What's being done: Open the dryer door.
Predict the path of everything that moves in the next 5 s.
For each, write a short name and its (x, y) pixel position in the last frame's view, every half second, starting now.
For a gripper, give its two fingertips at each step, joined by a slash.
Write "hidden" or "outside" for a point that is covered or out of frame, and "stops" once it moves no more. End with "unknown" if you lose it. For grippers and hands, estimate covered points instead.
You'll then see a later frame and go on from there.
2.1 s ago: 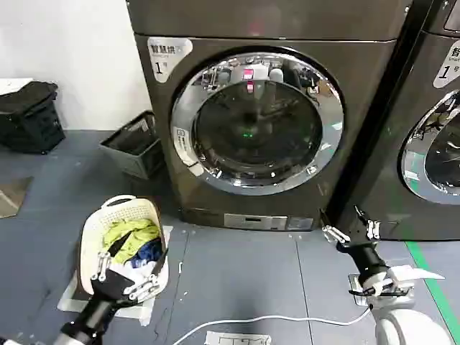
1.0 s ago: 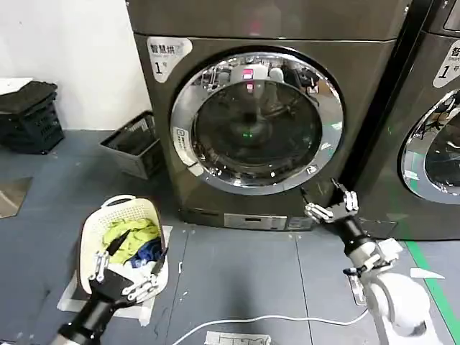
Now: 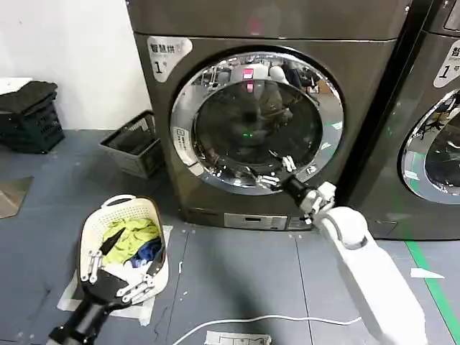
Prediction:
round chrome-rimmed dryer door: (257, 122) (257, 122) (257, 122) (257, 122) (257, 122) (257, 123) (254, 125) (251, 130) (249, 137) (251, 147) (263, 158)
robot's left gripper: (135, 230)/(171, 250) (132, 231)/(169, 250) (130, 230)/(167, 250) (129, 230)/(166, 249) (127, 230)/(165, 248) (126, 229)/(164, 248) (126, 228)/(163, 247) (115, 215)/(154, 234) (93, 207)/(130, 225) (94, 195)/(129, 214) (110, 179)/(141, 199)
robot's right gripper: (241, 164)/(261, 150) (219, 161)/(238, 145) (198, 158)/(216, 142) (184, 157)/(202, 141) (171, 157)/(189, 141) (161, 157)/(179, 139) (153, 163)/(170, 143) (154, 180)/(167, 156) (160, 206)/(167, 176) (184, 238)/(182, 203) (214, 268)/(206, 228)

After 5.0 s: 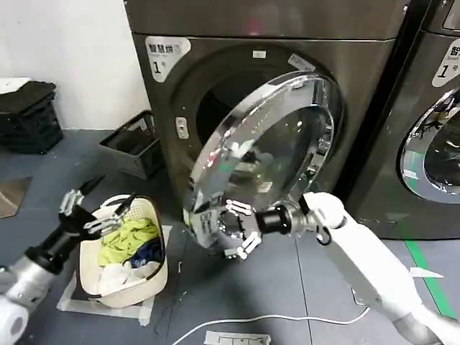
round chrome-rimmed dryer door: (263, 158) (268, 163) (272, 168) (277, 174) (284, 179) (315, 193) (368, 206) (403, 205) (416, 191) (421, 178) (423, 171)
robot's left gripper: (110, 179)/(141, 199) (138, 166)/(165, 188) (168, 157)/(190, 179) (216, 167)/(232, 194) (253, 177)/(266, 205) (290, 182)/(302, 212) (330, 191)/(340, 224) (370, 203)/(380, 238) (400, 200)/(412, 235) (406, 187)/(421, 219) (408, 197)/(424, 230)
robot's right gripper: (214, 268)/(206, 228) (263, 274)/(258, 233) (324, 291)/(324, 247) (391, 281)/(415, 248) outside outside outside outside stops

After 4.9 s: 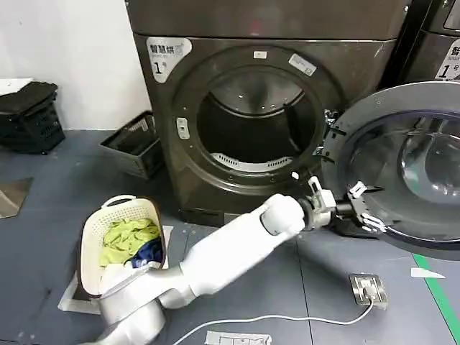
robot's left gripper: (401, 192)/(417, 223) (397, 209)/(411, 243) (347, 226)/(352, 263) (269, 242)/(267, 277) (184, 245)/(173, 269) (130, 252)/(107, 260) (115, 257)/(90, 259) (125, 256)/(102, 260) (136, 249)/(114, 254) (139, 245)/(117, 250) (138, 245)/(116, 250)

